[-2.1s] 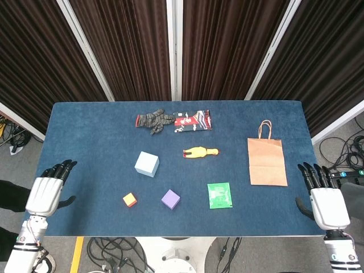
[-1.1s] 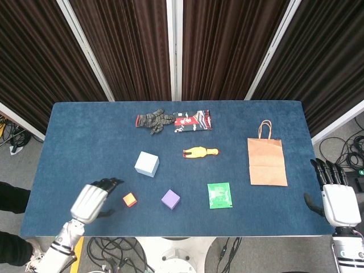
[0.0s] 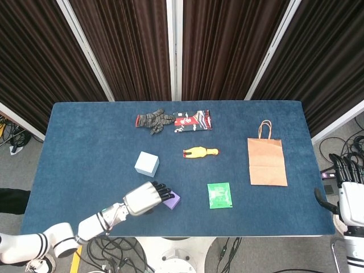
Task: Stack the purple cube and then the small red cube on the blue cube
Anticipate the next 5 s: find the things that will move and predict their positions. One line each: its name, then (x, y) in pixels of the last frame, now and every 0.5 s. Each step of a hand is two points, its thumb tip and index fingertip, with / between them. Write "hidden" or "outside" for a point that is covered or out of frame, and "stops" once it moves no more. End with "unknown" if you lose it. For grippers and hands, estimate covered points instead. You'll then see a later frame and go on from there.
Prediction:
purple cube: (171, 200) (171, 200) (171, 200) (168, 199) (161, 192) (153, 175) (151, 163) (150, 162) (149, 164) (148, 161) (147, 159)
left robot hand: (154, 210)/(174, 196) (162, 206)/(183, 195) (163, 204)/(183, 196) (160, 204)/(178, 194) (154, 199)/(171, 184) (147, 182)/(164, 166) (145, 171)/(163, 155) (144, 168)/(162, 154) (143, 170)/(161, 157) (141, 167)/(159, 153) (141, 167)/(162, 152)
right robot hand: (316, 189)/(330, 154) (320, 187)/(335, 152) (323, 186)/(341, 153) (324, 186)/(342, 153) (323, 186)/(339, 153) (318, 187)/(333, 152) (320, 184)/(335, 149) (323, 182)/(339, 147) stops

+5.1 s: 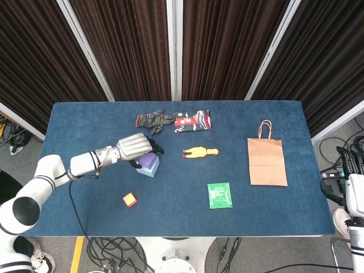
small red cube: (130, 200) (130, 200) (130, 200) (130, 200) (130, 200) (130, 200) (130, 200) (130, 201) (130, 201) (127, 200) (105, 186)
left robot hand: (141, 167)/(163, 152) (131, 166)/(154, 145) (110, 175)/(123, 152) (108, 192)/(115, 168) (121, 207)/(125, 185) (128, 209)/(130, 191) (131, 209)/(130, 192) (133, 209)/(131, 193) (133, 208)/(131, 194) (129, 205)/(127, 192) (107, 192)/(104, 179)

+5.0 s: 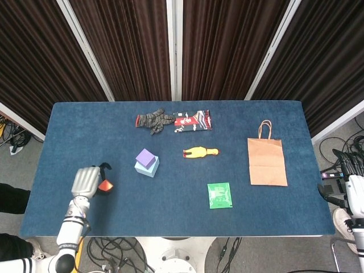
small red cube: (105, 186) (94, 158) (110, 146) (129, 148) (140, 154) (143, 153) (144, 151) (143, 153) stops
left robot hand: (107, 192)/(104, 179) (98, 165)/(93, 151) (114, 152)/(108, 139) (133, 154)/(128, 142) (145, 159)/(139, 147) (149, 159)/(142, 147) (150, 156)/(142, 145) (149, 157)/(141, 146) (149, 158)/(141, 147) (149, 158)/(143, 138) (138, 153)/(131, 124)
right robot hand: (318, 184)/(333, 150) (316, 184)/(330, 149) (314, 184)/(326, 149) (310, 185)/(321, 149) (307, 185)/(316, 150) stops

